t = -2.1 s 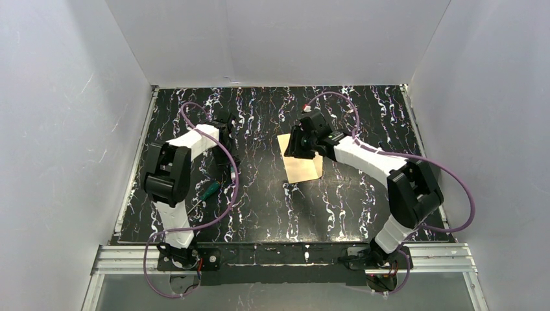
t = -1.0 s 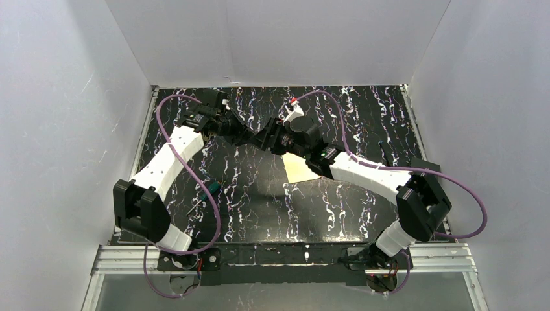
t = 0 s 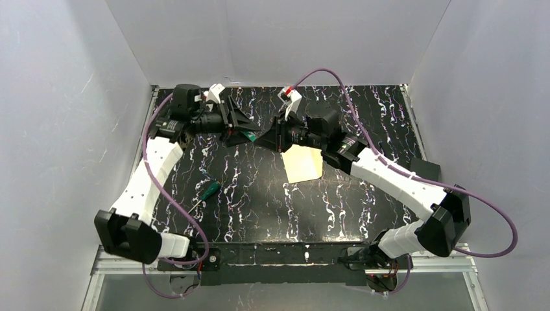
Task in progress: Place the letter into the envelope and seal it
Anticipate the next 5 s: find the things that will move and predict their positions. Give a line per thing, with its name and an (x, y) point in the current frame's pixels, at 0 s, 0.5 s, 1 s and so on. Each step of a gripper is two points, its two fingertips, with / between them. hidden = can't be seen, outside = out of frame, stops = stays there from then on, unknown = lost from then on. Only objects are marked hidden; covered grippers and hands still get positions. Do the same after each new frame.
green glue stick: (249, 136) (250, 139) (251, 139) (254, 122) (252, 113) (240, 108) (232, 108) (240, 124) (249, 139) (255, 147) hidden
small white glue cap: hidden hidden hidden (264, 122) hidden hidden hidden hidden (348, 172) (348, 172) hidden
robot's left gripper: (255, 138)/(261, 128) (257, 142)/(260, 132) (257, 139)/(258, 136) (259, 119)/(259, 116) (258, 112)/(258, 108) (253, 112)/(253, 108) (233, 107)/(234, 103) (254, 137)/(256, 135) (253, 143)/(256, 141) (254, 146)/(257, 145) (263, 147)/(266, 146)
robot's right gripper: (256, 141)/(257, 140) (257, 144)/(259, 143) (257, 143)/(259, 140) (259, 125)/(266, 127) (260, 111)/(262, 114) (273, 113)/(274, 114) (323, 110)/(325, 112) (343, 168)/(346, 168) (342, 171)/(353, 173) (335, 154)/(348, 157) (268, 151)/(279, 143)

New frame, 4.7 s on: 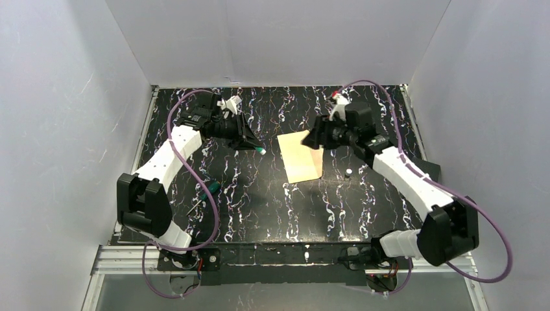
green glue stick: (258, 149) hidden hidden hidden hidden hidden (247, 143) (252, 145) (255, 145) (254, 142) (251, 137)
robot's left gripper: (259, 147)/(261, 145) (264, 147)/(266, 145) (264, 147)/(266, 145) (258, 141)/(264, 136) (253, 130)/(256, 128) (250, 134)/(253, 135) (250, 141)/(253, 143) (256, 140)/(258, 142) (262, 139)/(263, 141) (260, 136)/(260, 137) (258, 131)/(259, 133)
robot's right gripper: (303, 141)/(314, 140) (260, 155)/(271, 145) (259, 151)/(266, 145) (255, 144)/(258, 143) (246, 137)/(249, 137) (246, 141)/(258, 140) (243, 107)/(256, 110) (241, 128)/(249, 128) (245, 127)/(251, 126) (252, 128)/(254, 127) (253, 121)/(255, 121)

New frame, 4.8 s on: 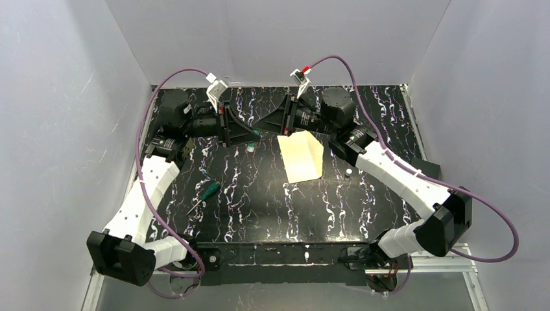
green glue stick: (253, 141) (248, 130) (250, 133) (254, 139) (256, 143) (251, 137) (247, 135) (254, 140) stops
robot's left gripper: (259, 135)/(260, 137) (248, 126)/(250, 129) (251, 136)/(253, 140) (261, 145)/(261, 147) (261, 147)/(262, 149) (256, 137)/(257, 140) (247, 133)/(249, 137) (256, 141)/(258, 144) stops
robot's right gripper: (253, 124)/(254, 124) (251, 120)/(254, 122) (254, 110)/(266, 120) (262, 143)/(265, 135) (258, 140)/(261, 136) (256, 130)/(256, 130) (252, 131)/(253, 131) (255, 124)/(266, 134) (258, 133)/(266, 141) (254, 132)/(260, 137) (253, 134)/(256, 136)

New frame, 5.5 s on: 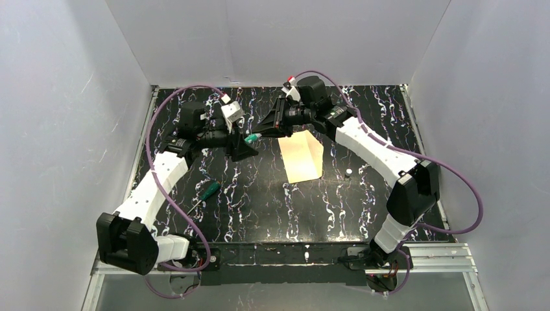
green glue stick: (253, 137) (255, 137) (257, 137) hidden hidden hidden (287, 137) (307, 156) (305, 159) hidden hidden
robot's left gripper: (253, 142)/(258, 151) (255, 148)/(256, 151) (257, 146)/(258, 150) (257, 144)/(258, 146) (256, 142)/(257, 145) (252, 132)/(260, 149) (231, 122)/(250, 127) (270, 142)/(273, 141) (285, 136)/(288, 133) (286, 145)/(288, 143) (284, 149)/(287, 147)
robot's right gripper: (254, 132)/(255, 133) (257, 132)/(258, 133) (258, 132)/(260, 133) (251, 131)/(260, 139) (249, 137)/(253, 140) (251, 135)/(254, 137) (292, 140)/(296, 140) (306, 157)/(310, 157) (304, 160)/(308, 160) (302, 157)/(306, 156) (301, 153)/(305, 152)

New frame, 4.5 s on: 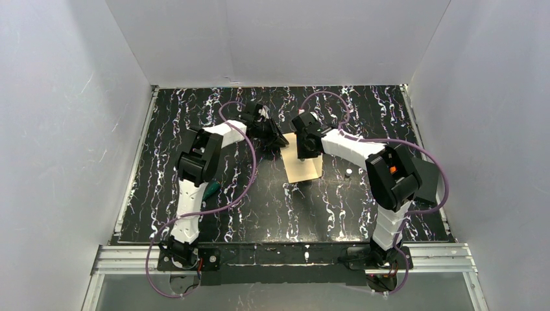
green glue stick: hidden hidden hidden hidden (298, 120) (289, 121) (286, 123) (286, 125) (290, 127) (295, 129) (300, 131)
robot's left gripper: (286, 145)/(288, 143) (284, 149)/(287, 146) (284, 150)/(287, 148) (284, 148)/(288, 144) (274, 128)/(288, 125) (277, 127)/(288, 130) (285, 132)/(288, 131) (284, 131)/(285, 131) (282, 134)/(282, 134) (281, 135)/(282, 135) (271, 128)/(282, 127)
robot's right gripper: (302, 157)/(306, 157) (301, 153)/(305, 152) (301, 149)/(305, 148) (298, 138)/(303, 138) (296, 117)/(299, 120) (285, 117)/(287, 121) (283, 119)/(284, 123) (281, 121)/(283, 125) (276, 119)/(280, 127) (278, 126)/(280, 127) (297, 128)/(301, 128)

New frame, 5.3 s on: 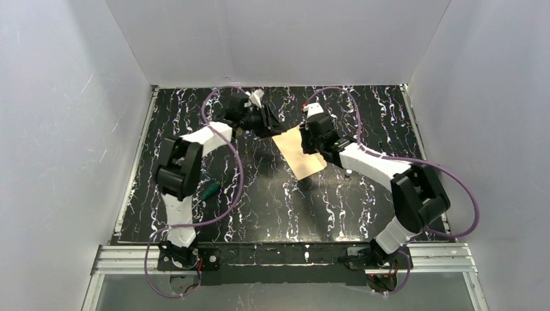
robot's left gripper: (282, 132)/(286, 130) (284, 139)/(288, 136) (283, 140)/(288, 137) (283, 143)/(285, 142) (282, 142)/(284, 141) (283, 142)/(284, 141) (283, 142)/(284, 141) (283, 142)/(284, 141) (283, 141)/(289, 138) (265, 133)/(283, 125) (252, 156)/(272, 150)
robot's right gripper: (303, 144)/(308, 143) (301, 145)/(305, 144) (298, 146)/(302, 144) (293, 141)/(297, 140) (299, 153)/(303, 152) (293, 144)/(297, 143) (296, 155)/(300, 154) (293, 146)/(297, 145) (299, 132)/(304, 132) (331, 167)/(335, 169) (334, 184)/(336, 188)

